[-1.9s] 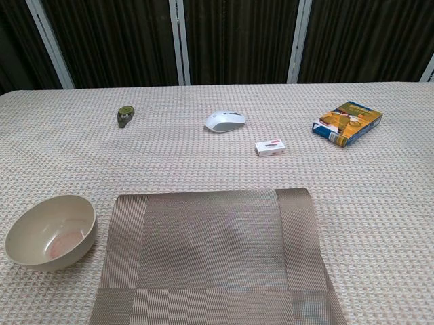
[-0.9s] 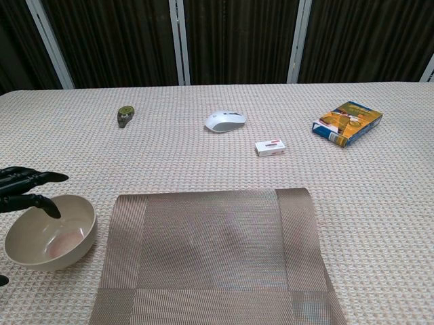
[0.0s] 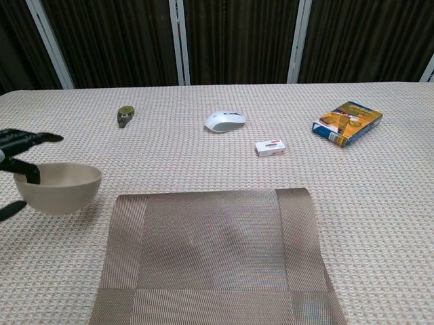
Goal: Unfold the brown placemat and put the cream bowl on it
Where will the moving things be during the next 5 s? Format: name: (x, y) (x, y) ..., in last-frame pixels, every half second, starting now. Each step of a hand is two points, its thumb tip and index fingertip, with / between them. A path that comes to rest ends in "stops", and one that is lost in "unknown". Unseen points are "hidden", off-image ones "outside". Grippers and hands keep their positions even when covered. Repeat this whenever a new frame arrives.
cream bowl: (58, 188) (28, 124) (21, 151) (18, 162) stops
left robot hand: (24, 203)/(35, 190) (2, 134)/(9, 122) (18, 162)/(40, 109) (50, 236)/(92, 175) (69, 305)/(116, 256) (75, 324)/(121, 291) (77, 324)/(120, 298) (86, 322)/(120, 297) (94, 319)/(120, 297) (104, 316)/(123, 304) (109, 307)/(115, 309)

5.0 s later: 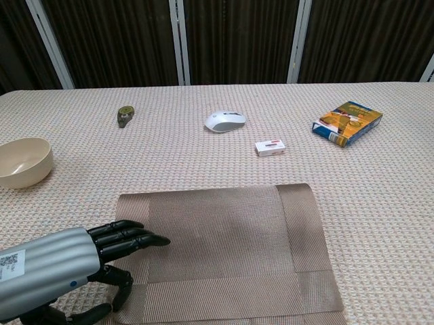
brown placemat: (222, 259) (221, 256) (218, 230) (213, 218) (210, 219) stops
left robot hand: (109, 307)/(115, 309) (152, 208)/(158, 206) (146, 132)/(149, 128) (112, 110)/(113, 69) outside outside outside outside outside outside outside
right robot hand: outside outside outside outside (433, 190)/(405, 138) (425, 250)/(350, 199) (384, 316)/(308, 268) (364, 320)/(290, 277) (349, 318)/(276, 276) (342, 318)/(269, 277) (331, 311)/(260, 268)

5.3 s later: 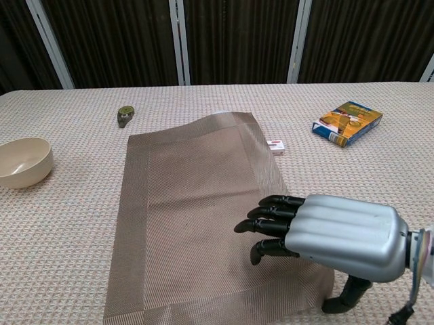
brown placemat: (209, 219) (211, 225) (225, 238) (272, 230) (302, 204) (303, 194) stops
left robot hand: outside outside outside outside outside outside outside (103, 186)/(140, 141) (146, 203)/(181, 167) (149, 213)/(182, 180) (152, 216)/(183, 187)
right robot hand: (324, 307)/(255, 263) (307, 287)/(274, 267) (331, 292)/(310, 281) (372, 235)/(346, 223) (387, 169)/(361, 163) (410, 127)/(387, 96) (433, 102)/(411, 43) outside outside outside outside

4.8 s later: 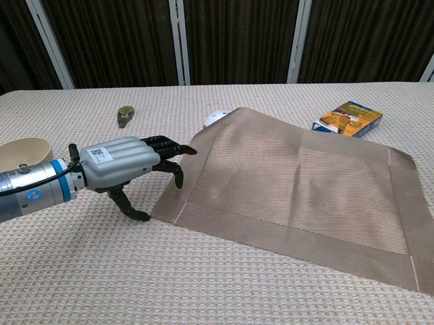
brown placemat: (300, 196) (300, 196) (302, 196) (301, 199) (300, 210) (267, 236) (243, 249) (227, 254) (217, 255) (213, 256) (213, 256)
left robot hand: (148, 217)/(179, 186) (157, 214)/(189, 188) (172, 206)/(194, 190) (180, 202)/(185, 198) (173, 217)/(178, 215) (127, 264)/(133, 262) (95, 289)/(103, 286) (69, 292)/(83, 286) (37, 316)/(76, 296) (37, 313)/(125, 213) (13, 157)/(31, 81)

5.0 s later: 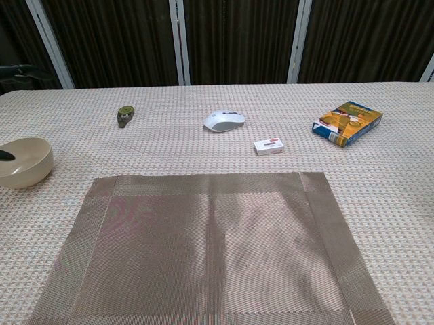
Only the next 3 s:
cream bowl: (18, 162) (18, 162) (19, 161) (32, 152) (97, 166) (176, 213) (187, 223)
left robot hand: (13, 157)/(31, 81) (0, 186)/(8, 141) (0, 188)/(6, 166) (13, 174)/(14, 164) (74, 191)/(76, 181) (139, 243)/(160, 218) (139, 262)/(186, 215)

